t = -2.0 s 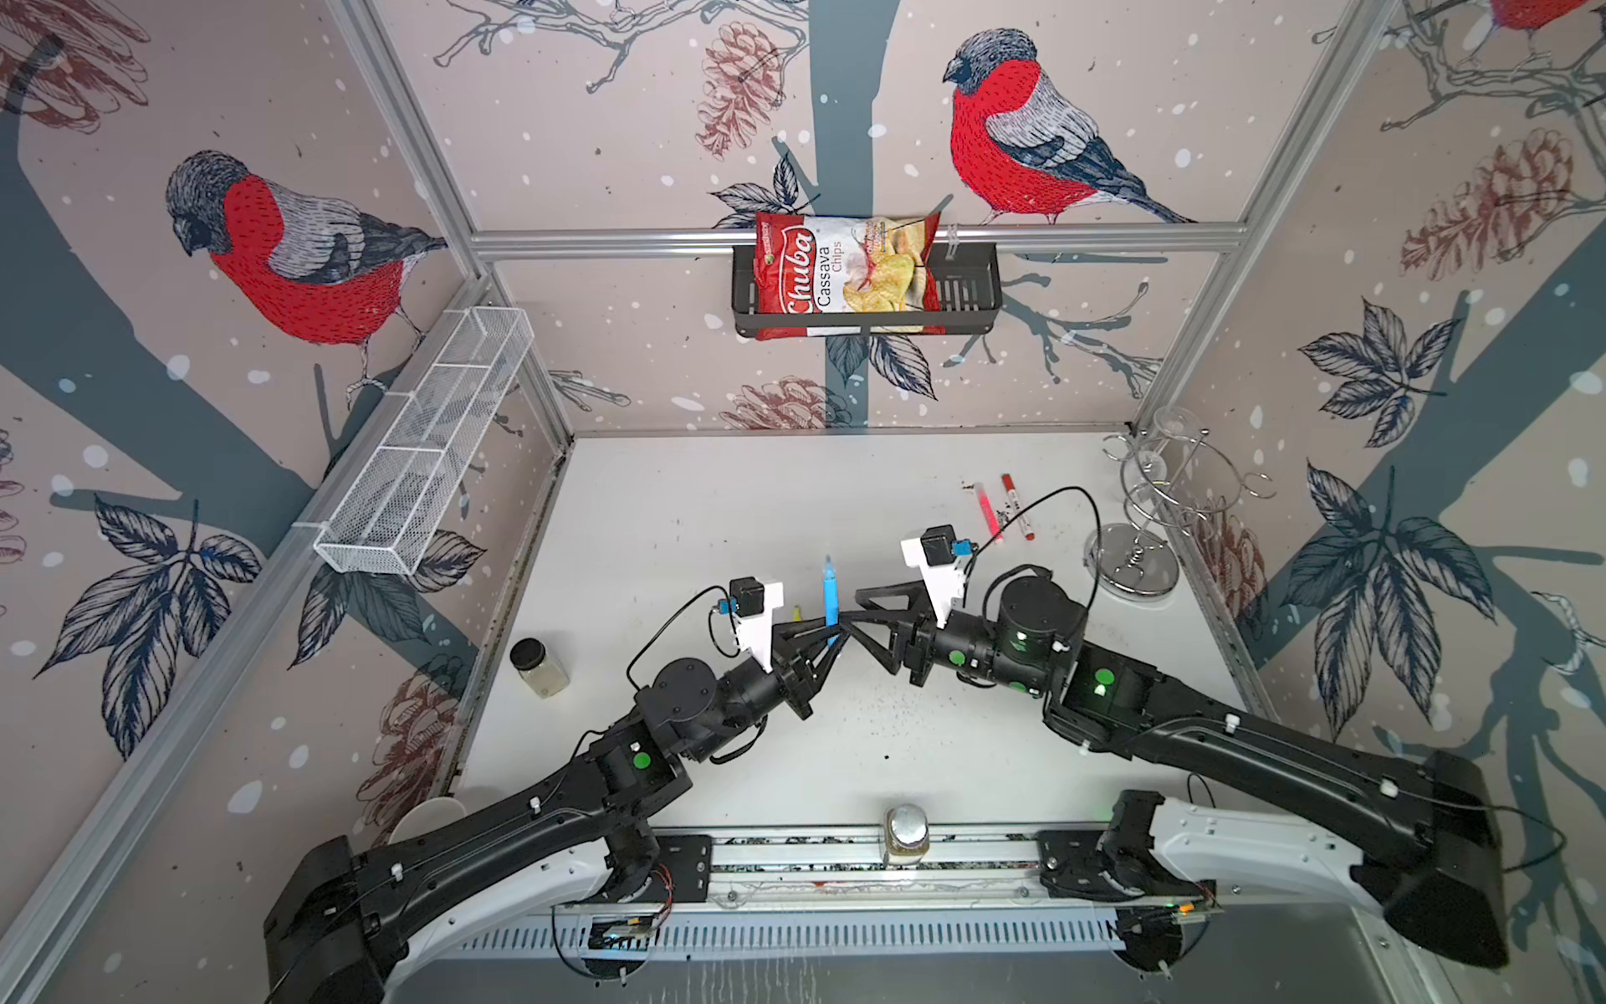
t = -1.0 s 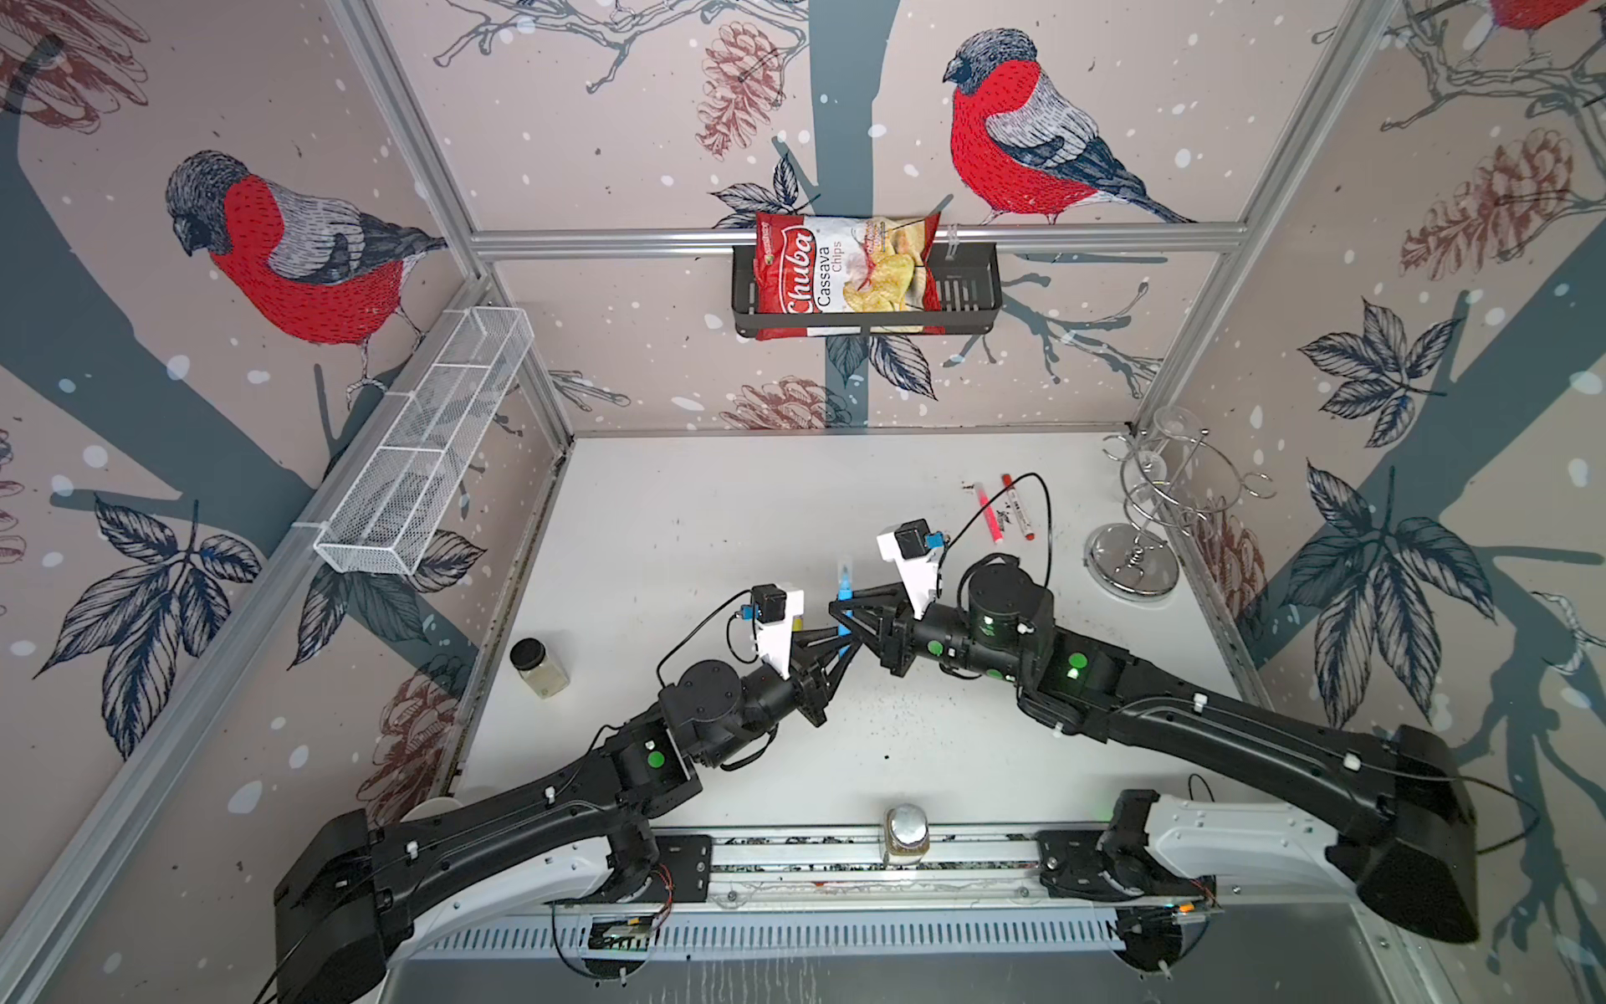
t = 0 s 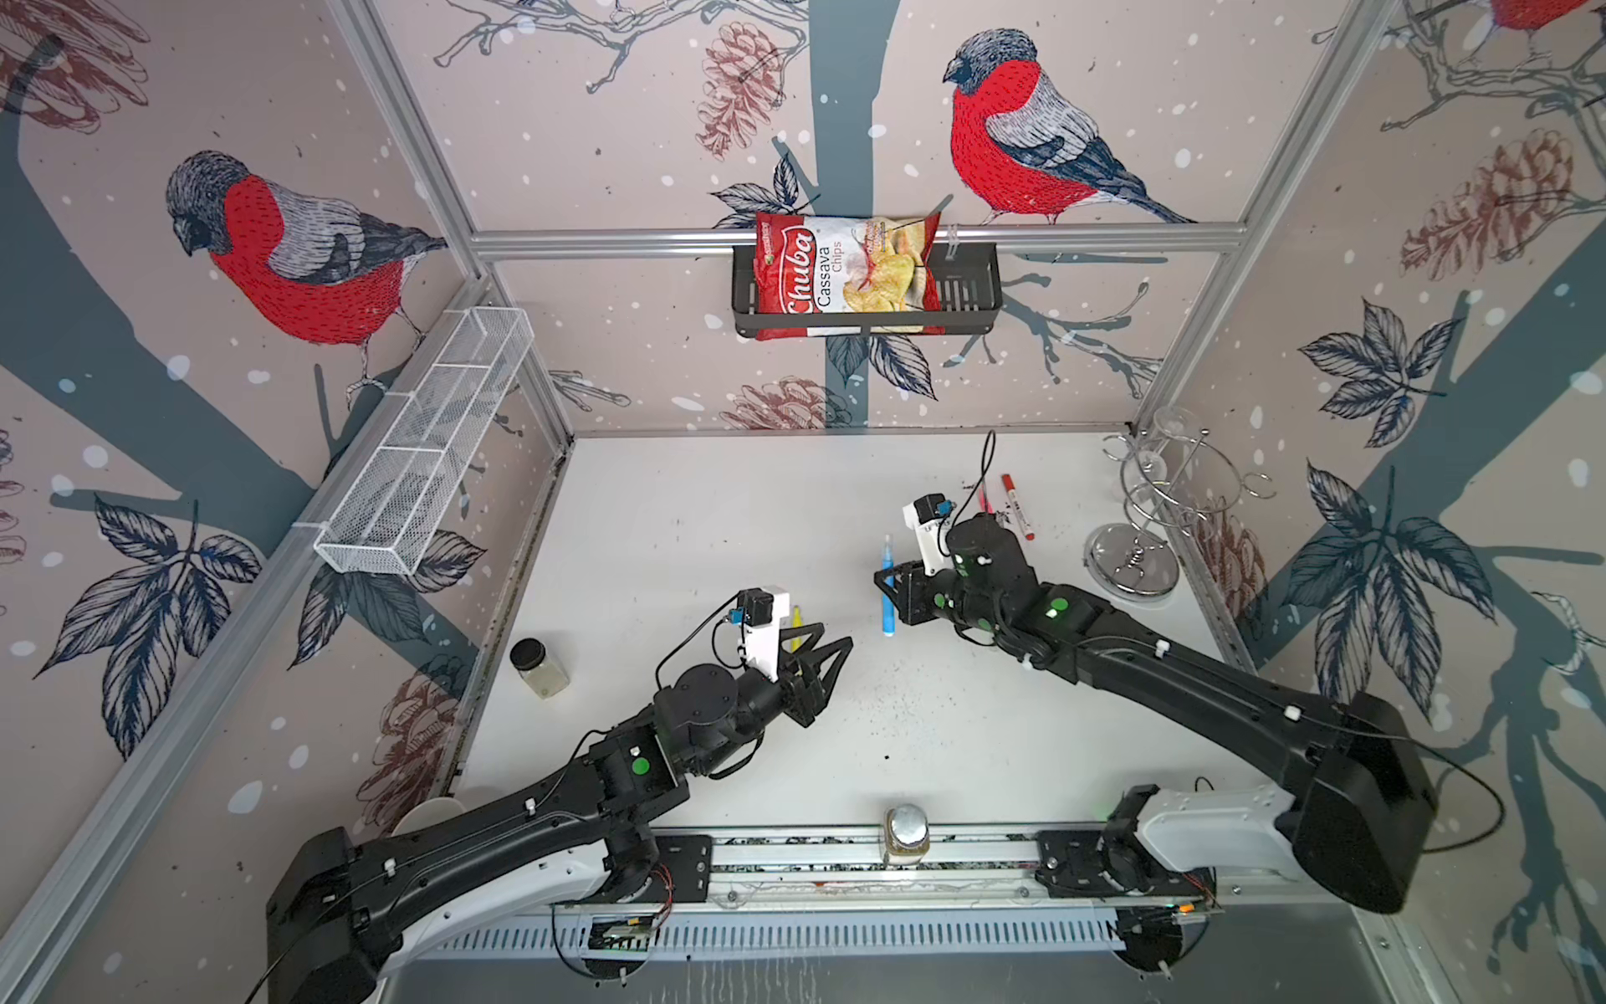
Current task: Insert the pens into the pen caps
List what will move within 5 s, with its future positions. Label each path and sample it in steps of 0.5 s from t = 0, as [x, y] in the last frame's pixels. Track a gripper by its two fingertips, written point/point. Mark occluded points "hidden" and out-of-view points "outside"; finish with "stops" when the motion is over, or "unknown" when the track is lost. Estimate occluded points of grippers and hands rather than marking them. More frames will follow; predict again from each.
blue highlighter pen: [886, 590] [906, 582] [909, 571] [913, 559] [929, 546] [948, 533] [971, 521] [979, 517] stops
robot's left gripper: [825, 628]/[851, 642] [819, 633]/[845, 646] [813, 642]/[839, 655] [814, 646]/[839, 660] [803, 646]/[828, 659] [800, 643]/[826, 655] [800, 642]/[826, 655] [795, 641]/[821, 653] stops
robot's right gripper: [876, 577]/[884, 575] [896, 575]/[906, 575] [902, 569]/[911, 568] [911, 555]/[920, 553] [902, 546]/[910, 544] [929, 535]/[938, 533] [974, 519]/[982, 517] [986, 512]/[995, 510] [984, 512]/[993, 509] [977, 493]/[995, 487] [978, 483]/[1000, 479]

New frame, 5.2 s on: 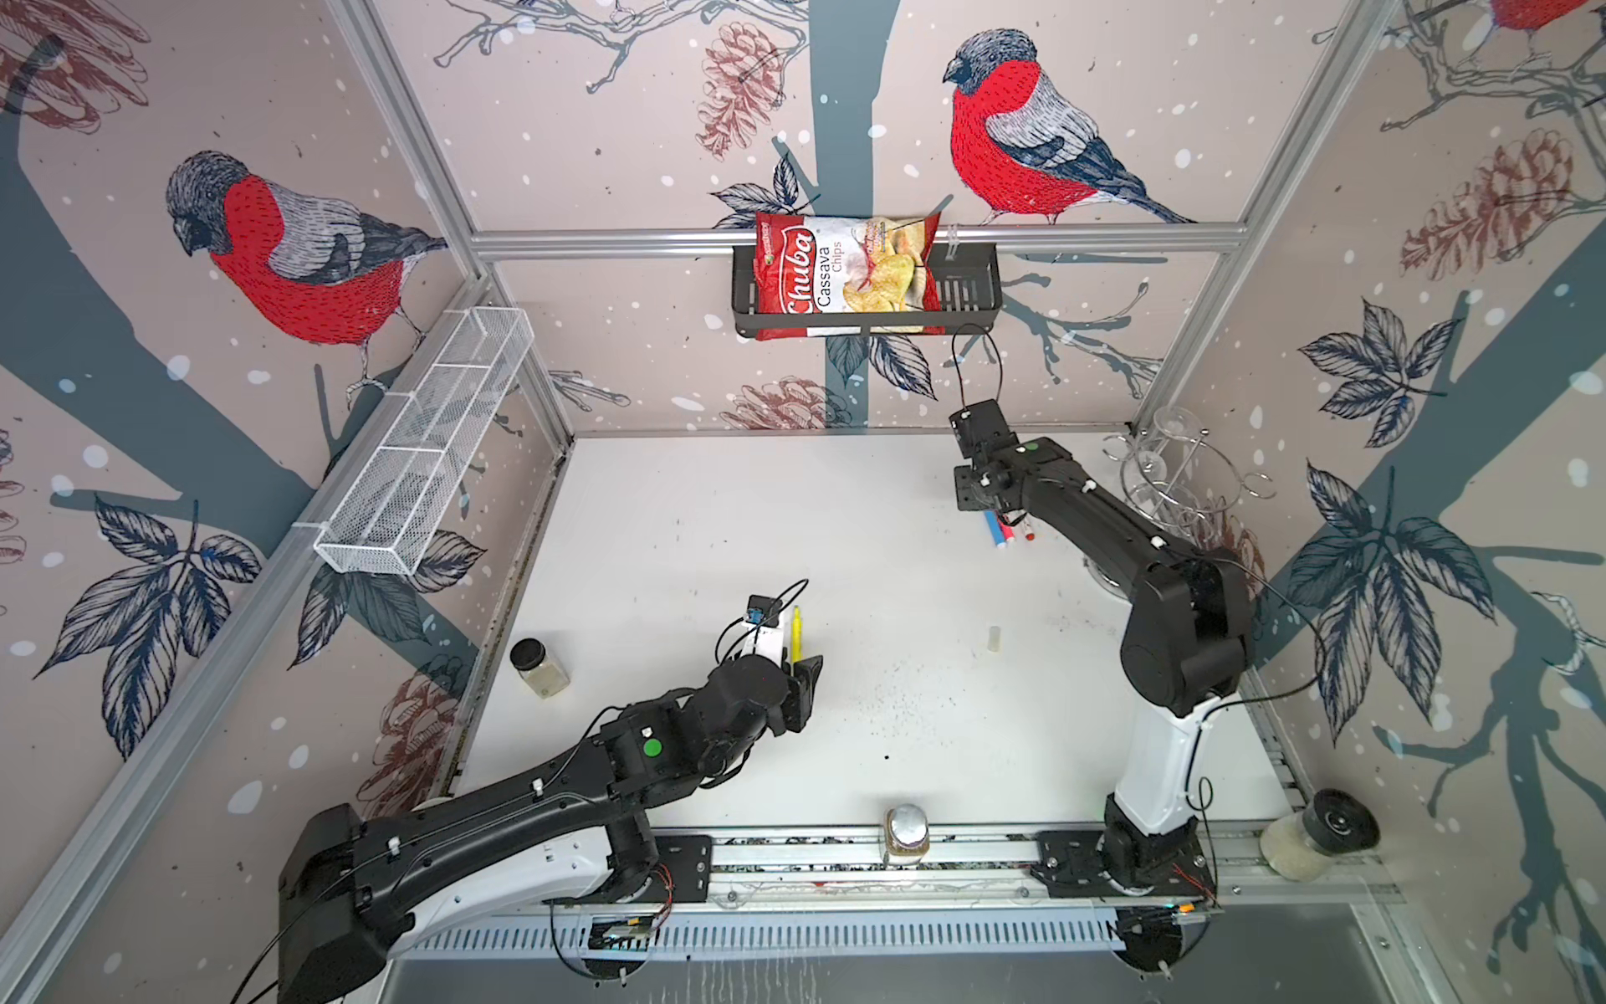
yellow highlighter pen: [795, 633] [795, 633] hidden hidden hidden [816, 638] [818, 630] [823, 619] stops
robot's left gripper: [787, 651]/[820, 660] [780, 664]/[812, 669] [788, 667]/[815, 672] [787, 668]/[809, 671] [797, 661]/[810, 663] [801, 668]/[810, 669] [808, 667]/[816, 668] [815, 646]/[823, 648] stops
robot's right gripper: [976, 491]/[999, 488] [970, 506]/[994, 505] [961, 518]/[983, 519] [963, 530]/[984, 531] [961, 542]/[981, 543] [944, 560]/[964, 561] [911, 579]/[929, 580] [873, 601]/[889, 598] [853, 610]/[867, 605] [833, 620]/[847, 614] [825, 618]/[836, 614]

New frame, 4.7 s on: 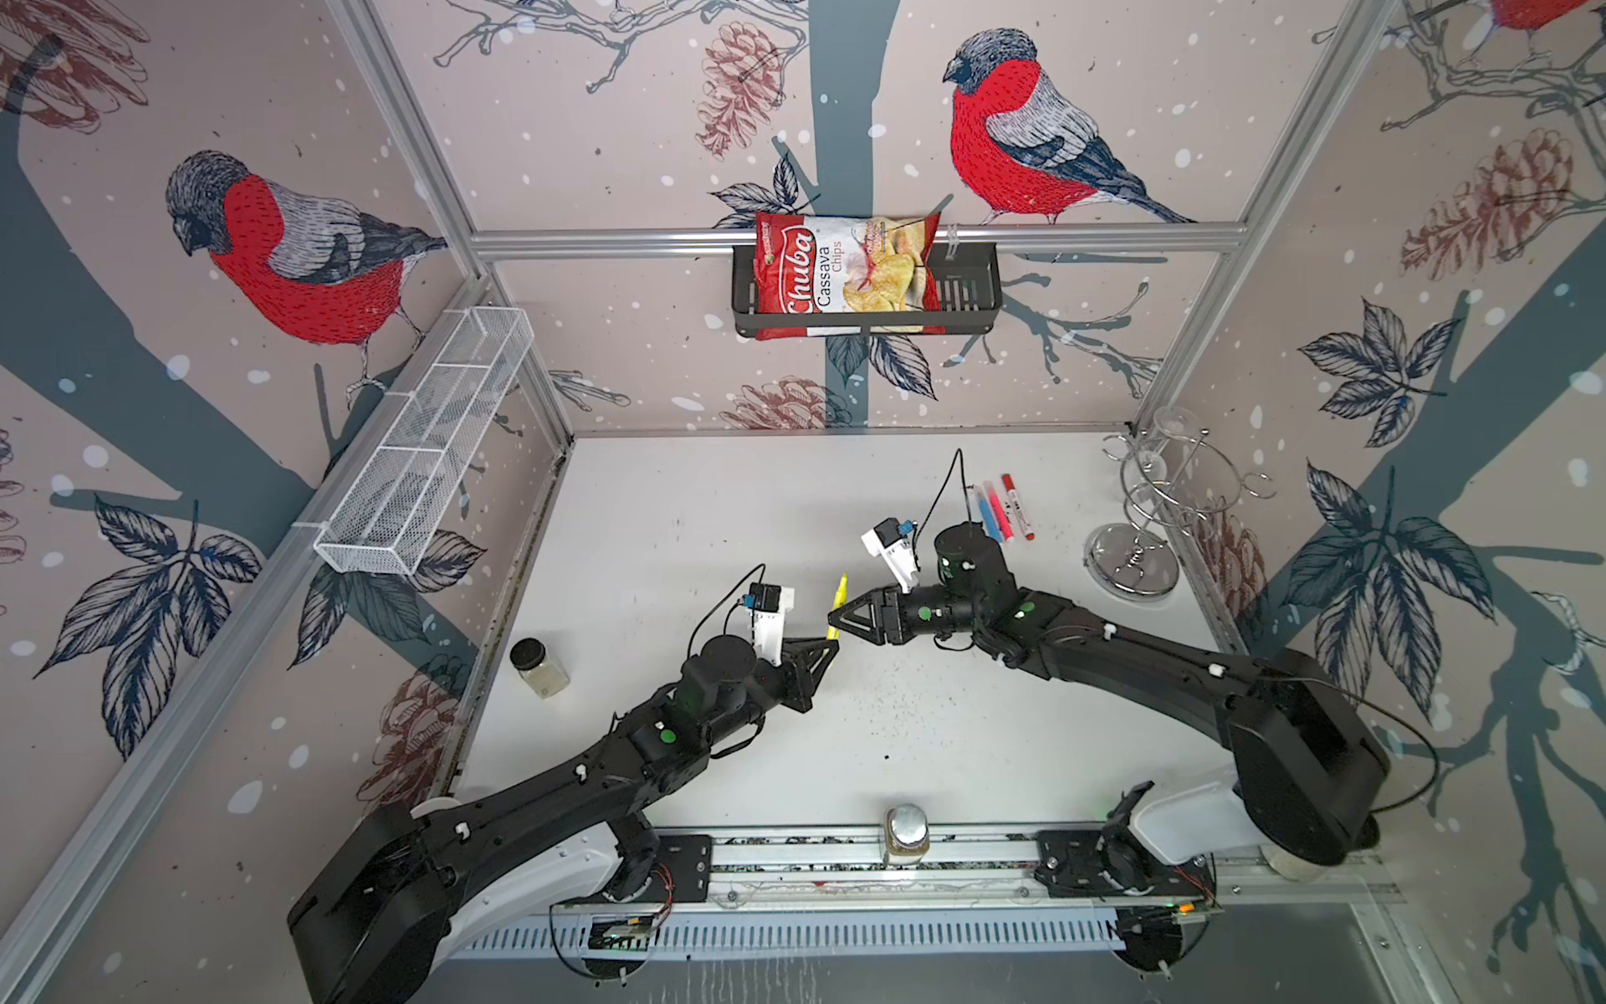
robot's right gripper: [829, 619]/[843, 614] [822, 621]/[831, 617] [823, 620]/[827, 618] [824, 616]/[828, 614] [820, 622]/[824, 620] [816, 627]/[820, 624] [814, 629]/[822, 623] [829, 616]/[844, 605] [915, 577]/[938, 581] [977, 597]/[1003, 608] [994, 619]/[1015, 627]

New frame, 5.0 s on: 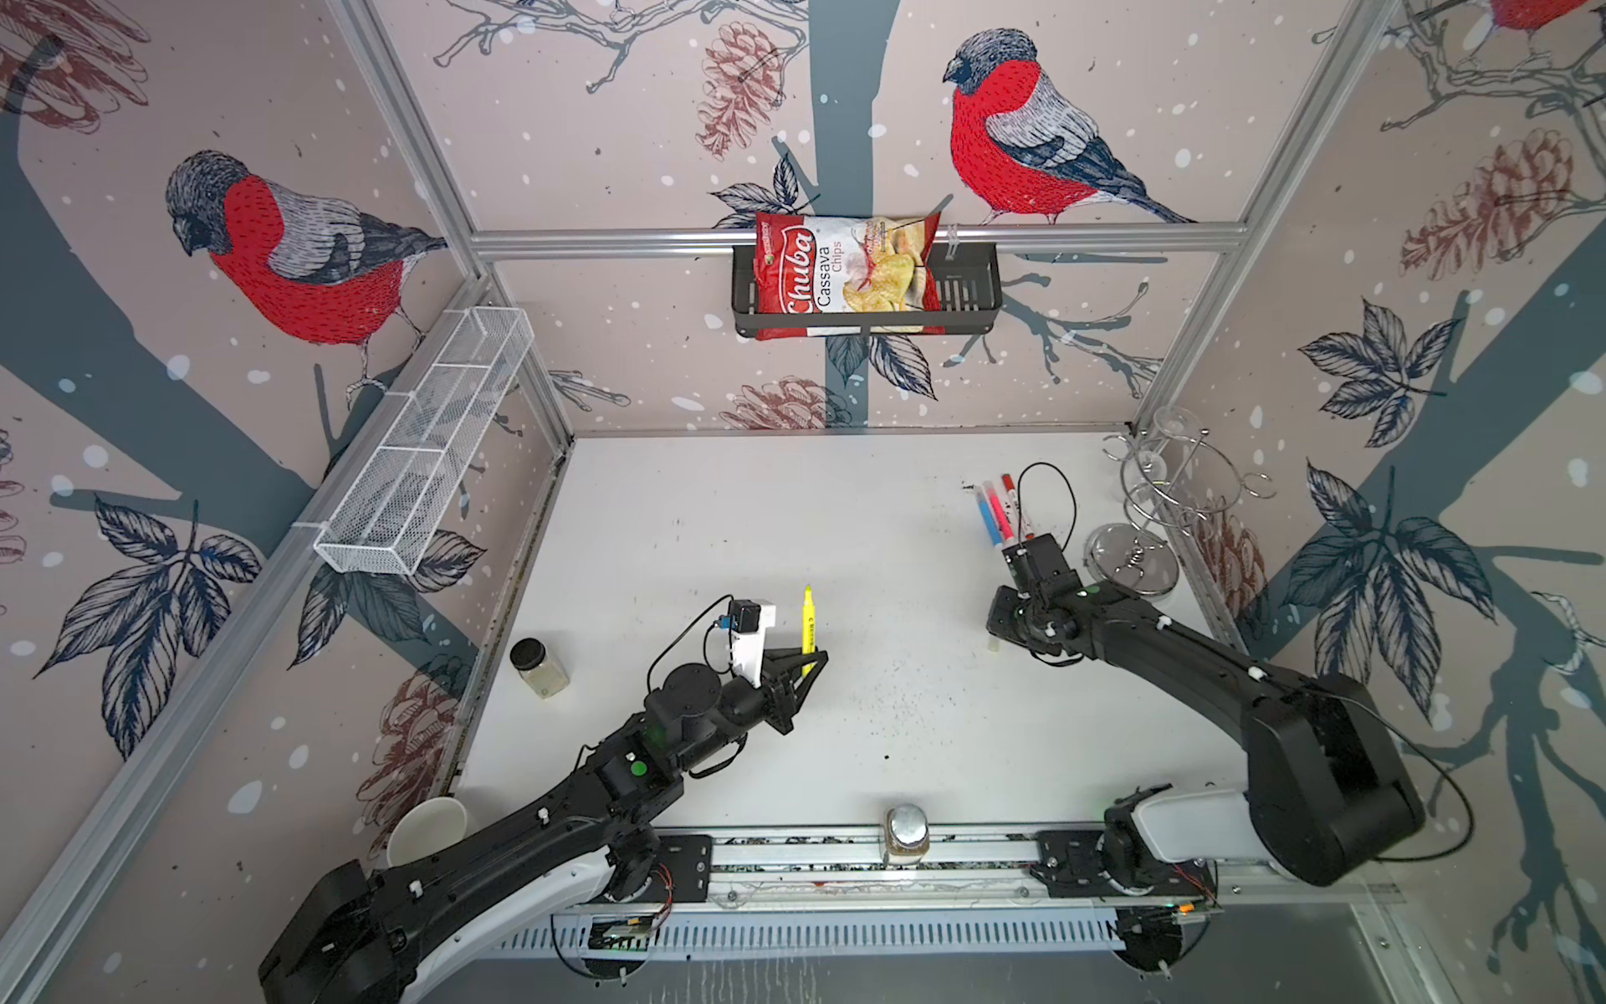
yellow highlighter pen: [808, 627] [808, 627] [808, 627] [808, 627] [811, 629] [827, 641] [852, 651] [871, 654] stops
clear yellowish pen cap: [994, 638] hidden hidden hidden hidden [946, 580] [933, 574] [914, 571] [906, 572] stops
robot's left gripper: [819, 652]/[826, 656] [820, 654]/[827, 657] [819, 653]/[827, 657] [819, 653]/[826, 657] [819, 653]/[826, 657] [831, 661]/[838, 665] [861, 678]/[868, 684] [880, 681]/[886, 687] stops
robot's right gripper: [994, 619]/[1015, 627] [988, 631]/[1006, 637] [984, 633]/[1002, 638] [987, 634]/[999, 637] [984, 630]/[993, 632] [951, 588]/[960, 589] [934, 567]/[940, 567] [913, 569]/[917, 567] [906, 571]/[909, 568] stops

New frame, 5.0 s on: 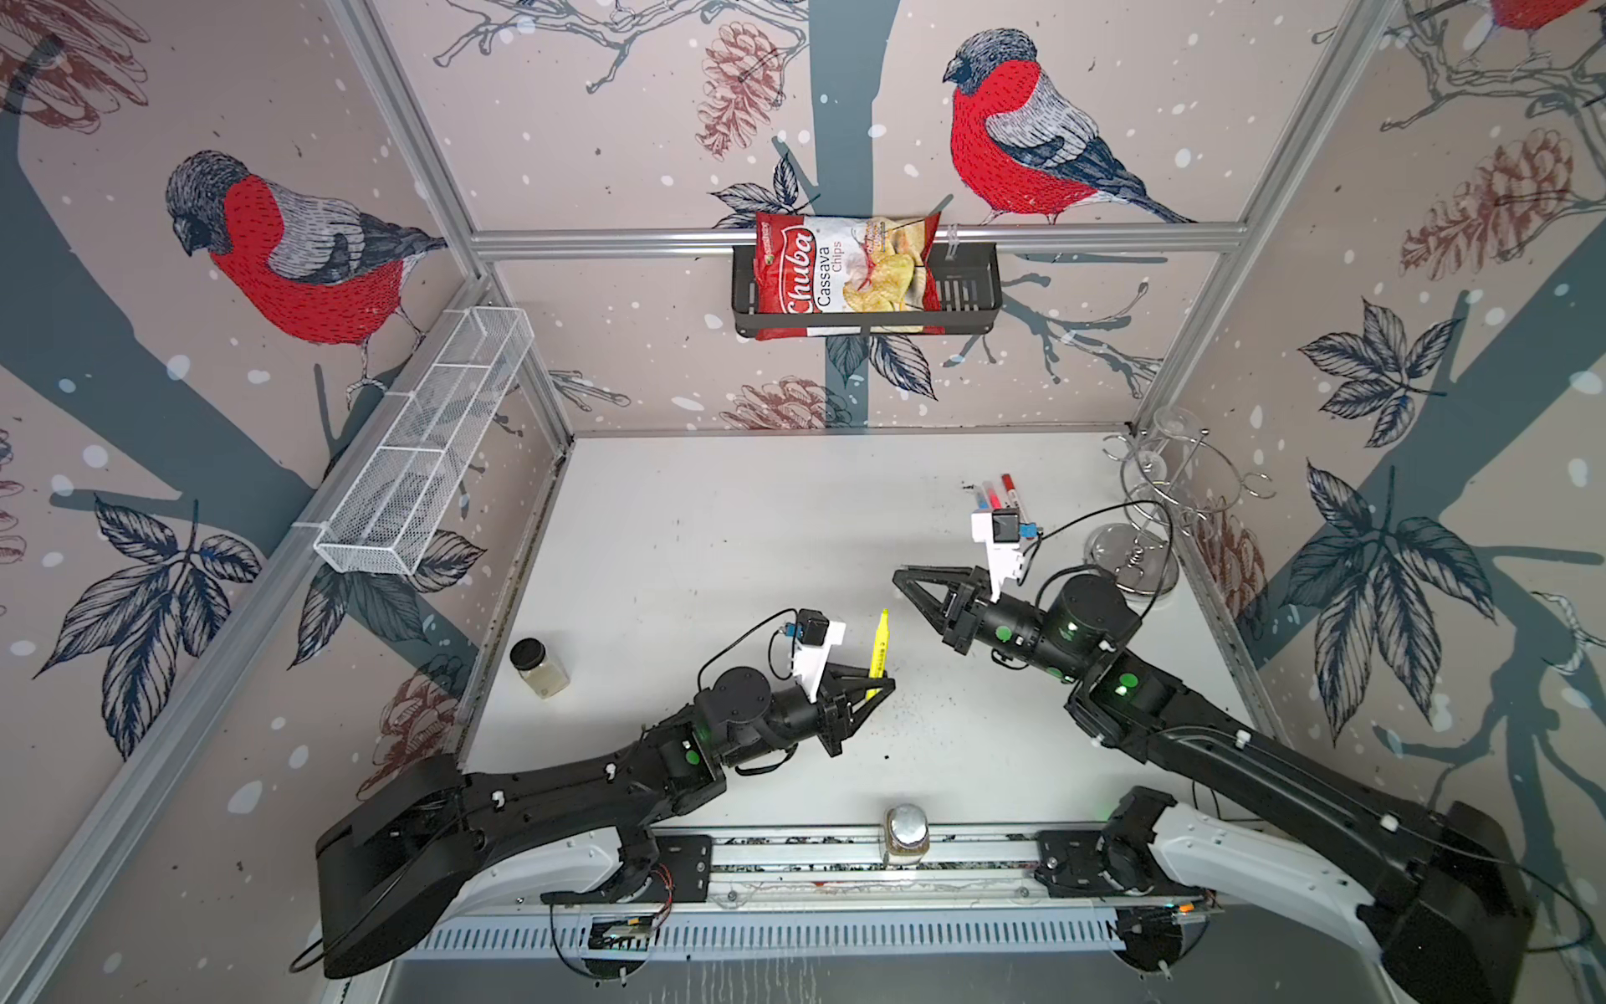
yellow highlighter pen: [878, 653] [878, 648] [876, 648] [874, 648] [871, 646] [865, 644] [859, 643] [854, 644] [849, 645] [838, 638] [819, 621]
clear yellowish pen cap: [896, 577] [883, 586] [875, 593] [871, 597] [869, 595] [865, 595] [861, 595] [855, 596] [849, 597] [836, 592] [812, 578]
robot's left gripper: [888, 678]/[894, 685] [889, 674]/[895, 681] [887, 669]/[893, 675] [886, 668]/[891, 674] [884, 663]/[889, 669] [881, 659]/[886, 666] [868, 659]/[873, 665] [864, 658]/[869, 665] [859, 657]/[864, 663] [858, 660]/[863, 666] [840, 640]/[845, 645]
robot's right gripper: [896, 575]/[899, 572] [882, 582]/[885, 579] [874, 591]/[877, 587] [871, 597]/[873, 593] [866, 595]/[868, 590] [862, 595]/[864, 590] [858, 597]/[860, 592] [853, 598]/[855, 593] [840, 600]/[842, 594] [835, 601]/[838, 596] [827, 635]/[837, 616]

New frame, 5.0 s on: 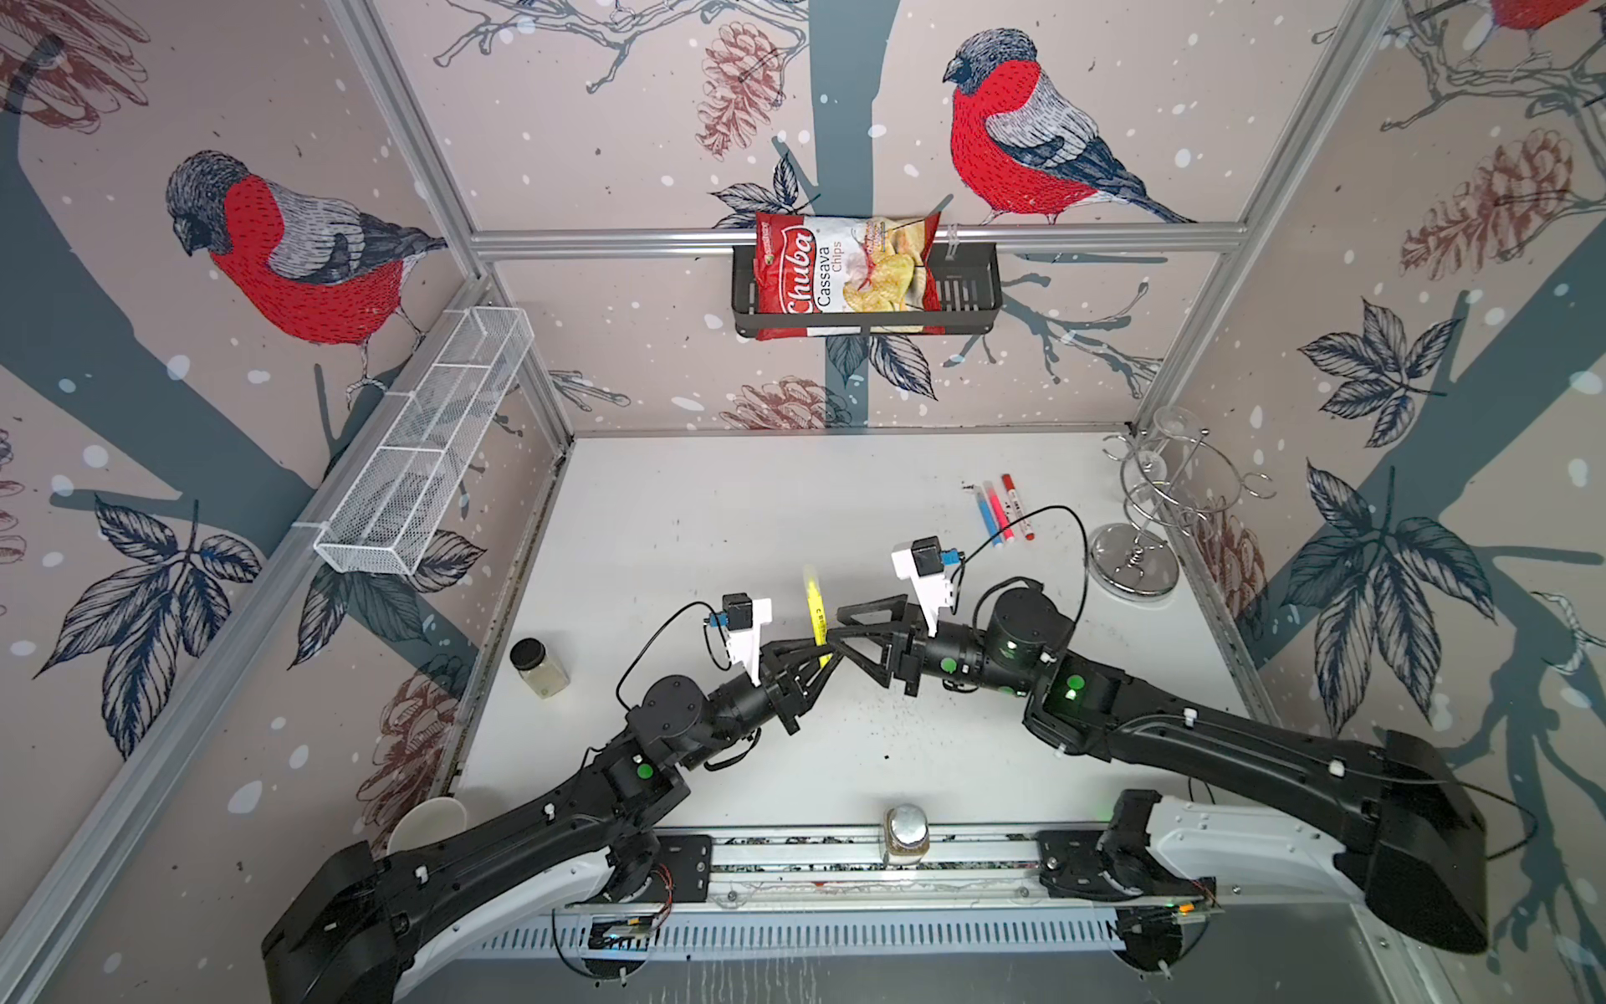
yellow highlighter pen: [818, 620] [816, 615] [823, 617] [848, 625] [851, 627] [851, 627] [855, 621] [889, 603] [908, 601] [918, 596] [921, 584]
clear yellowish pen cap: [811, 577] [808, 570] [818, 572] [843, 580] [848, 582] [848, 582] [856, 579] [895, 559] [913, 556] [919, 551] hidden
robot's right gripper: [828, 635]/[837, 616] [826, 643]/[836, 624] [831, 635]/[841, 620] [830, 631]/[839, 621] [827, 631]/[833, 625] [828, 631]/[833, 625] [833, 627]/[838, 622] [871, 593]/[879, 591] [895, 594]/[903, 594] [903, 592]/[912, 592] [916, 580]/[925, 579]

